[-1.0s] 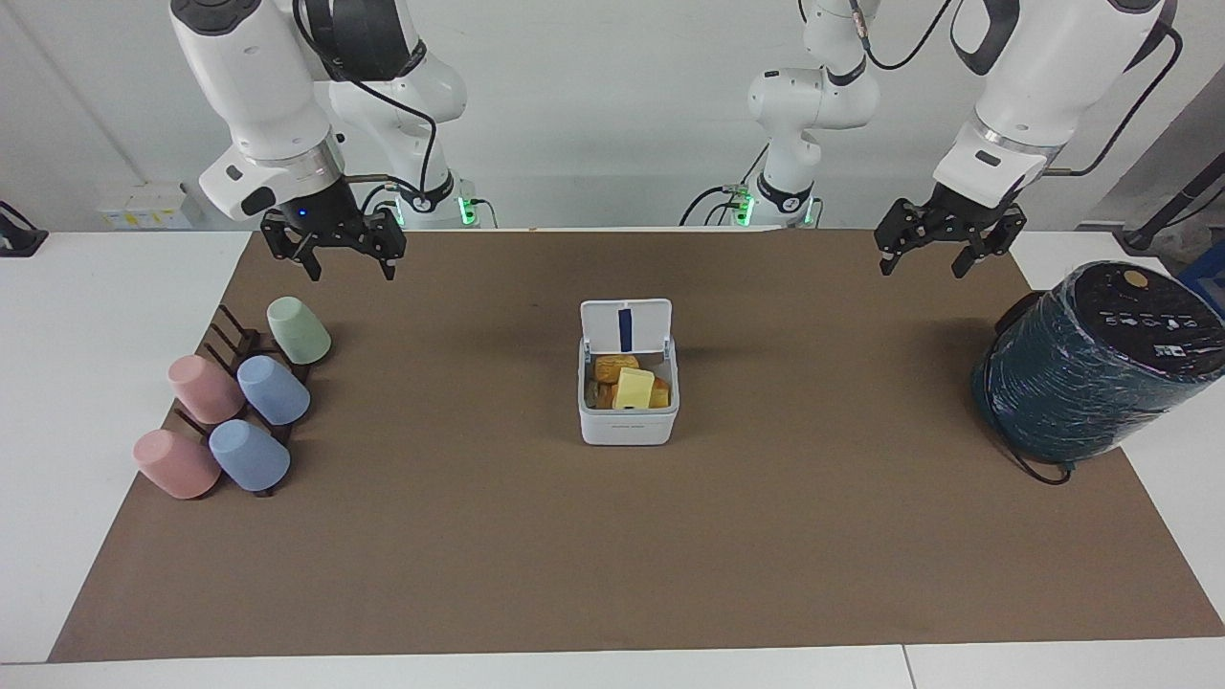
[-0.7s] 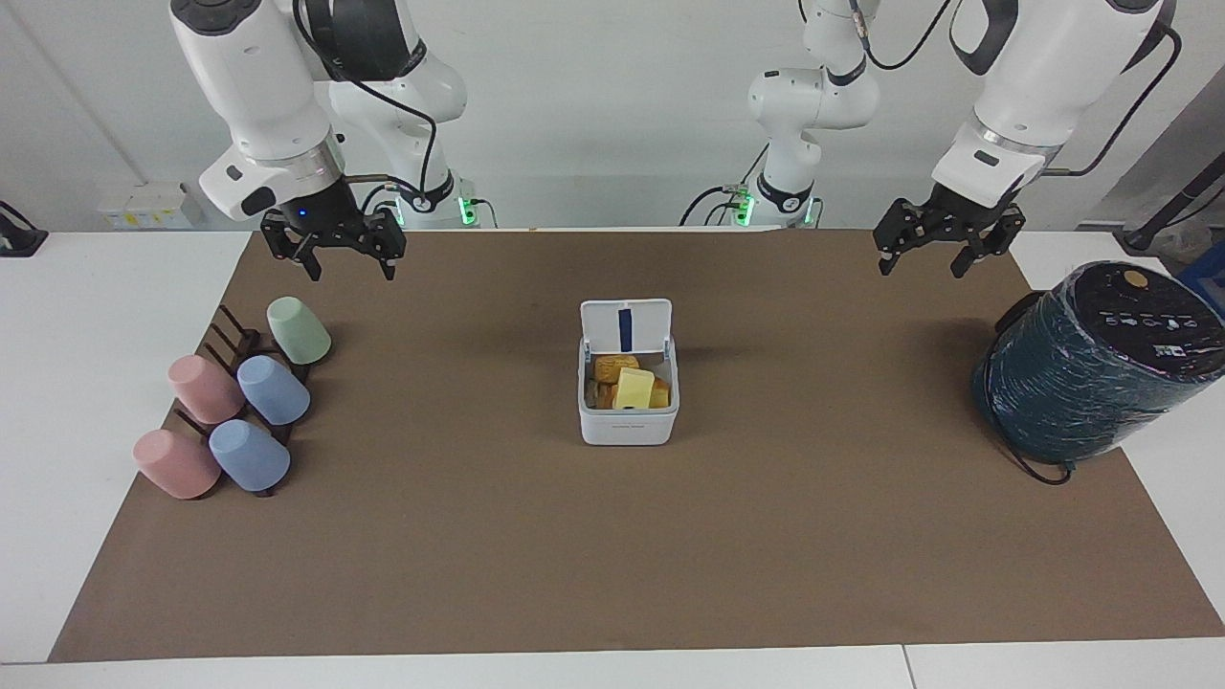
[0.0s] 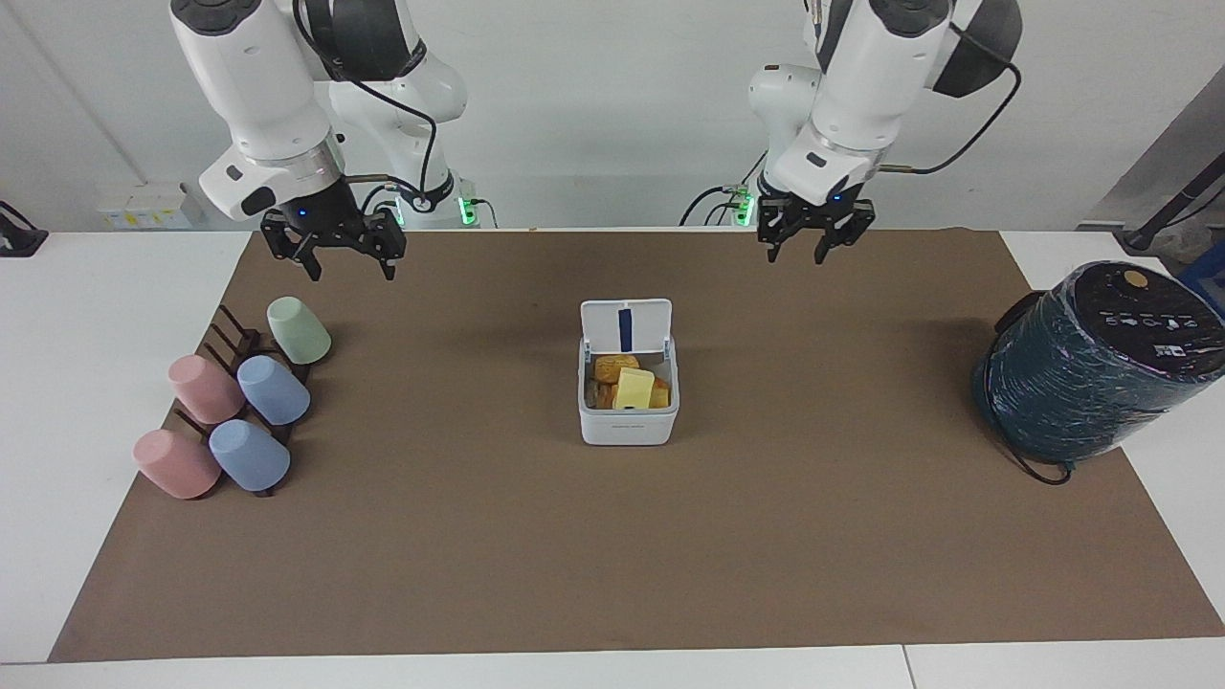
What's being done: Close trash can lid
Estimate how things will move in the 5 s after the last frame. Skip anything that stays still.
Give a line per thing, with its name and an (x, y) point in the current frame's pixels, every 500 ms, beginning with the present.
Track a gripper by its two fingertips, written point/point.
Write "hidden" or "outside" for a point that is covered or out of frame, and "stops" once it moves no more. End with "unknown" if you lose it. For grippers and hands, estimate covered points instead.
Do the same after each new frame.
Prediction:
white trash can lid: (626, 325) (626, 325) (626, 326) (626, 345) (628, 367) stops
robot's left gripper: (771, 257)/(816, 258) (687, 247)/(693, 247) (633, 290)/(635, 290) (637, 344)/(638, 344) (620, 383)/(620, 383) (617, 395)/(618, 395) (618, 394)/(619, 394) (709, 386)/(710, 386) (849, 374)/(850, 374) (940, 336)/(944, 337) (941, 290)/(988, 300)

